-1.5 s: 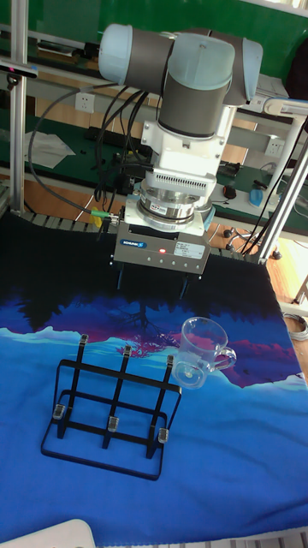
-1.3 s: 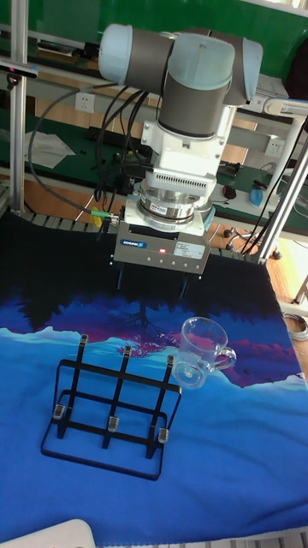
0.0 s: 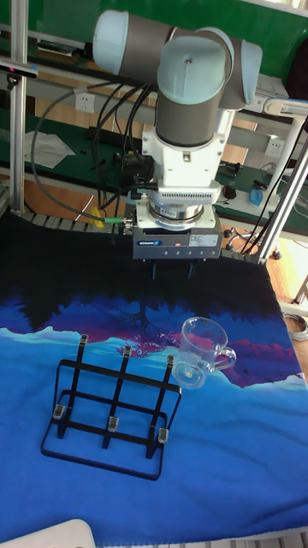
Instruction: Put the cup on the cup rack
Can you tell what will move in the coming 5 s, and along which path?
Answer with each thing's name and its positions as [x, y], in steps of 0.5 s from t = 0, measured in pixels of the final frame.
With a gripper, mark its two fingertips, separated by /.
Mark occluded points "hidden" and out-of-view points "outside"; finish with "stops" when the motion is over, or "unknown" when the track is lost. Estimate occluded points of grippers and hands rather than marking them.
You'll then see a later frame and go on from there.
robot gripper: [154, 278]/[190, 278] [164, 281]/[187, 280] [175, 283]/[184, 283] [192, 288]/[196, 287] [213, 297]/[217, 296] [216, 299]/[220, 297] [214, 297]/[218, 296] [213, 296]/[217, 295] [211, 289]/[215, 287] [211, 282]/[214, 281] [215, 281]/[218, 279]

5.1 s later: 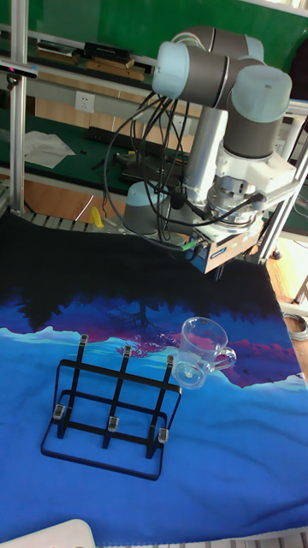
robot gripper: [216, 280]/[219, 279] [232, 298]/[236, 296] [245, 317]/[249, 314] [245, 340]/[248, 337] [243, 355]/[246, 351] [235, 357]/[239, 353] [227, 360]/[231, 354] [221, 362]/[226, 353] [217, 362]/[226, 346] [215, 361]/[224, 342] [212, 359]/[222, 337]

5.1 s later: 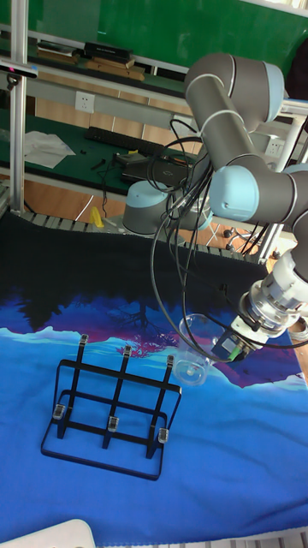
robot gripper: [211, 359]/[221, 336] [220, 359]/[228, 335] [230, 359]/[234, 335] [237, 351]/[240, 327] [245, 344]/[246, 321] [248, 350]/[248, 325] [251, 356]/[250, 329] [248, 359]/[245, 335] [243, 363]/[239, 340] [242, 355]/[235, 330] [242, 348]/[233, 322]

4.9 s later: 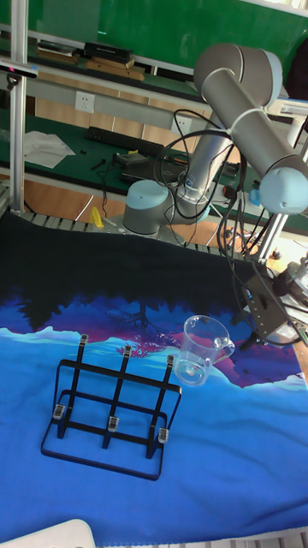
robot gripper: [241, 349]/[232, 322] [245, 346]/[236, 323] [248, 345]/[239, 323] [248, 346]/[240, 322] [249, 346]/[242, 320] [253, 348]/[246, 322] [256, 351]/[251, 325] [260, 354]/[255, 328] [263, 357]/[258, 331] [266, 360]/[261, 334] [267, 361]/[261, 336]

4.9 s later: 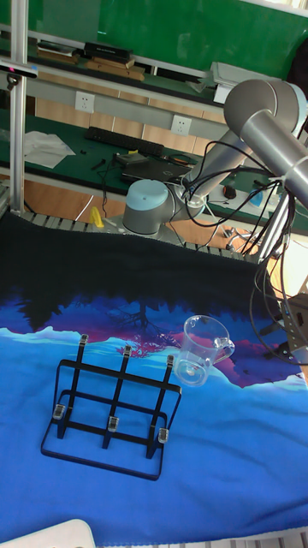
robot gripper: [266, 359]/[261, 333] [269, 370]/[261, 345] [272, 382]/[262, 356] [268, 385]/[257, 358] [259, 382]/[248, 355] [255, 379]/[246, 355] [253, 376]/[247, 356] [248, 372]/[242, 349] [243, 367]/[237, 341] [238, 365]/[231, 336] [232, 363]/[226, 335]

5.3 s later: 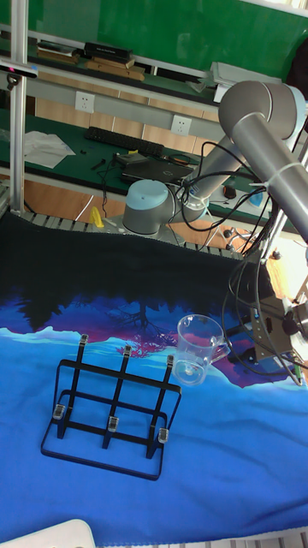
robot gripper: [230, 361]/[225, 334] [240, 353]/[236, 331] [246, 348]/[241, 330] [241, 350]/[237, 330] [238, 352]/[233, 331] [235, 355]/[230, 330] [233, 357]/[227, 329] [231, 359]/[225, 330] [229, 358]/[224, 333] [227, 357]/[224, 336] [226, 356]/[224, 337]

